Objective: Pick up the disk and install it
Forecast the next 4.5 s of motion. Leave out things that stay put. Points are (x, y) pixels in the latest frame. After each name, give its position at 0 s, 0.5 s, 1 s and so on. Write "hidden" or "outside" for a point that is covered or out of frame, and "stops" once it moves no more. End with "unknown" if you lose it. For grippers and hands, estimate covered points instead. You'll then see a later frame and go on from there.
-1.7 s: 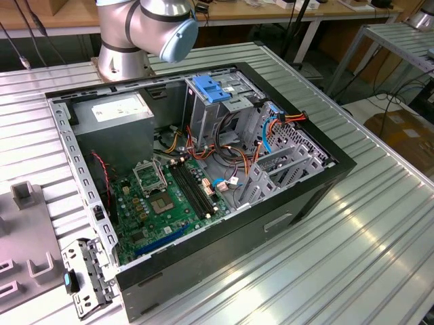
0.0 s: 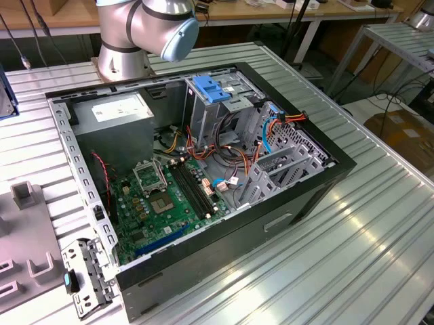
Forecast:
hard disk in blue caddy: (5, 97) (7, 88) (10, 79) (11, 75) (13, 72) (15, 68) (18, 65) (22, 62) (26, 60) (31, 58)

